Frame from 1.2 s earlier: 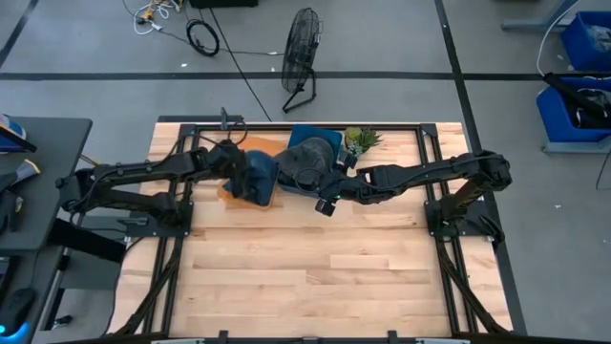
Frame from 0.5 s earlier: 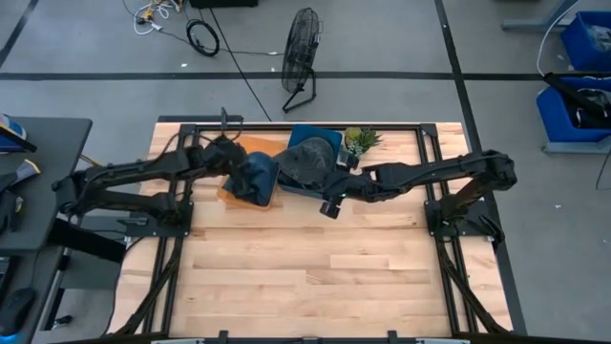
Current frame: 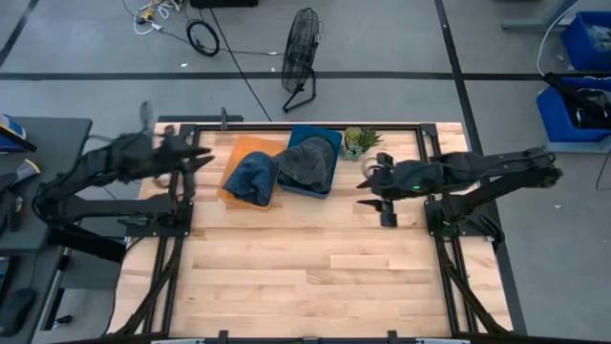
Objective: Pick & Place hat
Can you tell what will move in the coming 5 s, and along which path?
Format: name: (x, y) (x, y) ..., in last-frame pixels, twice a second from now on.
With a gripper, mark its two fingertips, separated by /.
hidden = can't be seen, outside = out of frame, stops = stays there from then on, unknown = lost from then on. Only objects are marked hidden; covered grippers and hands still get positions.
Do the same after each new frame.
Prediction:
robot's left gripper: (213, 150)/(215, 156) (213, 159)/(215, 164) (230, 164)/(232, 168) (234, 170)/(236, 173) stops
robot's right gripper: (357, 202)/(357, 188) (370, 201)/(369, 188) (373, 198)/(374, 187) (370, 206)/(371, 194) (372, 203)/(373, 191) (377, 203)/(377, 192) (378, 211)/(377, 199) stops

